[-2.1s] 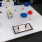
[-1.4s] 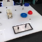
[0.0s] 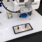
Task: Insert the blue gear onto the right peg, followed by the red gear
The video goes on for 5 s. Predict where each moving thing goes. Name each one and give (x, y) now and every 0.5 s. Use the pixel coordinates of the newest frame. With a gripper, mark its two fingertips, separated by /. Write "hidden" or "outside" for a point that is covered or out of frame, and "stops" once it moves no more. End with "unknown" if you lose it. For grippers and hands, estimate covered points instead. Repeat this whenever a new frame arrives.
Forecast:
blue gear: (24, 15) (24, 15) (26, 14) (27, 13) (28, 13) (28, 16) (28, 20) (28, 23) (28, 23) (27, 22) (27, 23)
robot gripper: (21, 17)/(30, 15) (21, 17)/(29, 15) (23, 16)/(29, 15) (24, 14)/(31, 13) (25, 15)/(32, 14) (24, 18)/(33, 17) (24, 22)/(33, 21) (24, 25)/(32, 23) (23, 26)/(32, 24) (23, 25)/(32, 23) (22, 25)/(31, 24)

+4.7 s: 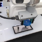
blue gear: (27, 23) (26, 23) (26, 23) (25, 23) (26, 23) (26, 24) (26, 24) (27, 24) (27, 25) (26, 26) (26, 27)
robot gripper: (23, 25)/(31, 23) (22, 26)/(31, 24) (21, 26)/(30, 24) (21, 26)/(30, 24) (21, 26)/(30, 24) (22, 26)/(31, 24) (22, 26)/(31, 24) (22, 27)/(31, 25) (22, 27)/(31, 25) (22, 29)/(31, 27) (21, 27)/(31, 25)

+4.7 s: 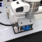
red gear: hidden hidden hidden (30, 12) (30, 12) (30, 12) (30, 12) (30, 12) (30, 12) (31, 12) (33, 9)
robot gripper: (22, 30)/(31, 28) (21, 26)/(31, 24) (21, 23)/(32, 20) (20, 17)/(31, 15) (21, 13)/(31, 11) (24, 11)/(33, 9) (27, 11)/(35, 10) (27, 13)/(34, 12) (28, 14)/(34, 12) (29, 13)/(33, 12) (30, 10)/(35, 9)

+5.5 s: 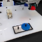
red gear: (33, 8) (33, 9) (34, 11) (34, 13) (33, 18) (30, 21) (28, 23) (27, 23) (27, 22) (27, 24) (27, 23)
robot gripper: (30, 10)/(35, 8) (30, 11)/(36, 10) (30, 12)/(37, 11) (30, 15)/(37, 14) (29, 20)/(36, 19) (26, 23)/(33, 22) (24, 25)/(31, 23) (24, 25)/(30, 23) (24, 24)/(31, 22) (23, 25)/(30, 24) (23, 25)/(30, 24)

